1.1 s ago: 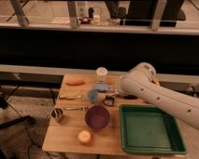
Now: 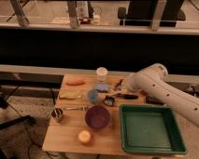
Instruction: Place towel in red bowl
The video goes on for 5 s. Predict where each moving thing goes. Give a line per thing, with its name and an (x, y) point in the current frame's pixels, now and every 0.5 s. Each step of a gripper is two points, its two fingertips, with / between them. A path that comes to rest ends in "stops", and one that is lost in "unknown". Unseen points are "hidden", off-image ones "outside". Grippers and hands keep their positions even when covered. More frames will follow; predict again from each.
robot's right gripper: (122, 85)/(122, 84) (124, 85)/(124, 83) (125, 84)/(126, 82) (125, 83)/(126, 82) (127, 84)/(127, 83) (130, 89)/(130, 88) (131, 86)/(131, 85) (134, 81)/(134, 80) (139, 76)/(139, 75) (142, 76)/(142, 74) (143, 76)/(144, 75)

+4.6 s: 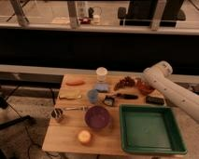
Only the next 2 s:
robot's right gripper: (143, 76)/(143, 75) (144, 76)/(144, 74) (144, 76)/(145, 74) (146, 84)/(149, 72) (144, 86)/(149, 68)

